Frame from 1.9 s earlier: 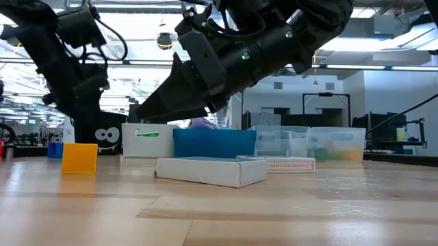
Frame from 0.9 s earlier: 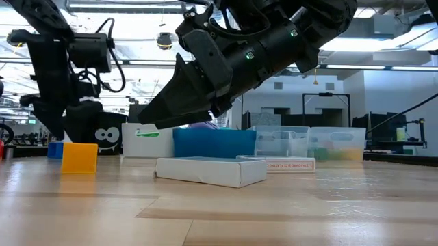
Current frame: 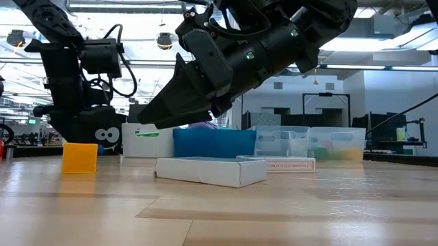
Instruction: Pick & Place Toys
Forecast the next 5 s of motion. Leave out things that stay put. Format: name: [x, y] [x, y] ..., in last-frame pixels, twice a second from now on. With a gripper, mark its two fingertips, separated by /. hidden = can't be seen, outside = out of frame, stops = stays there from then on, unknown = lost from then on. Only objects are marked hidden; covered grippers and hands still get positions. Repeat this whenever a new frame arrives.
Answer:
blue cube: [92, 150] [107, 150] [134, 133] [150, 125] [150, 129] [151, 134] hidden hidden hidden hidden hidden
robot's left gripper: [80, 148]/[89, 150] [94, 149]/[102, 150] [135, 133]/[140, 130] [156, 110]/[161, 108] [151, 103]/[157, 102] [147, 107]/[157, 106] [164, 109]/[166, 103] [141, 117]/[122, 104] [122, 116]/[81, 113] [113, 134]/[59, 137] [110, 161]/[56, 167]
robot's right gripper: [141, 118]/[156, 125] [141, 118]/[155, 125] [141, 118]/[155, 125] [141, 118]/[155, 125] [141, 117]/[155, 125] [141, 117]/[155, 125] [140, 115]/[156, 118] [152, 122]/[169, 114] [158, 129]/[177, 125] [157, 122]/[178, 119] [157, 122]/[178, 119]

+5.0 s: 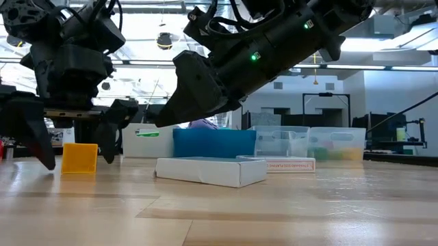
yellow cube: [79, 158] [94, 157] [142, 94] [148, 90] [150, 106] [151, 134] [155, 136] stops
robot's left gripper: [110, 161]/[56, 167] [104, 153]/[83, 156] [147, 97]/[136, 99] [147, 75]/[150, 78] [150, 92]/[155, 95] [150, 99]/[160, 101] [175, 91]/[170, 78] [115, 39]/[70, 4] [95, 42]/outside outside [35, 62]/outside
robot's right gripper: [157, 122]/[178, 119] [158, 123]/[179, 120] [158, 123]/[179, 120] [157, 123]/[178, 119] [159, 123]/[179, 119] [154, 120]/[174, 117] [161, 131]/[180, 125] [167, 137]/[187, 132] [166, 134]/[188, 134] [162, 131]/[186, 133] [161, 130]/[186, 133]

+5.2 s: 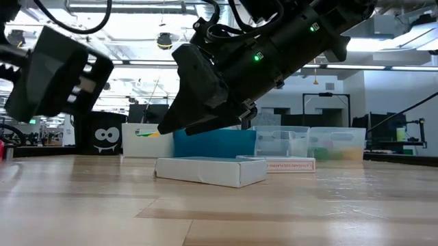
green cube: hidden hidden hidden hidden hidden hidden [160, 72] [151, 126] [143, 135] stops
robot's left gripper: [25, 108]/outside outside outside outside outside outside [161, 71]/[167, 75] [146, 111]/[156, 120] [157, 80]/[153, 67] [77, 99]/[70, 85] outside
robot's right gripper: [161, 130]/[186, 133] [160, 128]/[185, 132] [158, 124]/[183, 129] [159, 126]/[184, 130] [162, 128]/[186, 132] [163, 130]/[186, 133] [147, 116]/[170, 124] [146, 116]/[169, 124] [148, 120]/[171, 128] [148, 115]/[176, 130] [149, 117]/[176, 129]

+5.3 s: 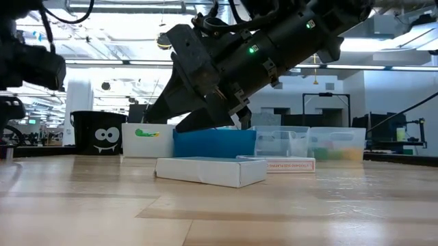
red cube: [1, 151] [1, 151] [1, 151] [66, 118] [121, 102] [148, 97] [152, 97] [146, 127] [145, 135] stops
robot's left gripper: outside outside outside [83, 130]/[81, 123] [132, 101]/[135, 99] [152, 95]/[158, 98] [155, 92]/[161, 95] [153, 92]/[165, 94] [169, 82]/[177, 76] [174, 68]/[173, 54] [178, 53]/[176, 41]
robot's right gripper: [150, 119]/[176, 130] [150, 120]/[176, 129] [150, 119]/[176, 129] [153, 122]/[177, 129] [157, 124]/[180, 129] [158, 124]/[181, 129] [158, 125]/[181, 130] [154, 145]/[178, 149] [154, 103]/[177, 107] [240, 69]/[256, 71] [268, 90]/[270, 100]

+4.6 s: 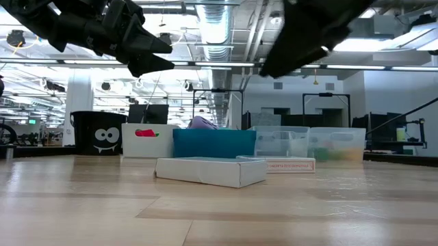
red and white playing card box: [276, 165] [276, 165] [276, 165] [276, 165] [276, 165] [276, 165] [276, 165] [277, 165] [279, 165] [276, 165] [268, 165]
robot's left gripper: [174, 66]/[172, 51] [179, 49]/[176, 37] [177, 56]/[175, 43] [175, 65]/[172, 51] stops
robot's right gripper: [256, 75]/[269, 77] [265, 90]/[266, 100] [266, 115]/[268, 120] [274, 116]/[271, 123] [280, 119]/[275, 123] [268, 124]/[271, 122] [263, 119]/[261, 122] [278, 178]/[272, 168] [273, 176]/[270, 171] [268, 174]/[270, 171] [260, 171]/[261, 169]

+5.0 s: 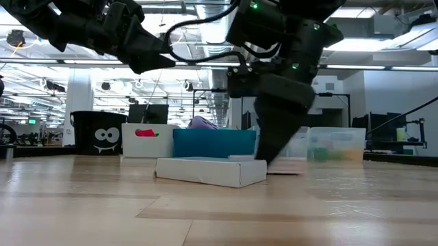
red and white playing card box: [268, 165] [233, 141] [261, 46] [309, 7] [343, 21] [360, 43] [359, 57] [355, 53] [344, 32] [323, 34] [288, 39]
robot's right gripper: [260, 171]/[261, 169] [224, 146]/[232, 150] [242, 29]/[241, 54] outside/[304, 13] [351, 11]/[336, 31] [360, 32]/[342, 58] [360, 45]/[342, 66] [356, 47]/[338, 69] [343, 20]/[331, 42] [320, 25]/[320, 45] [280, 32]/[288, 48]

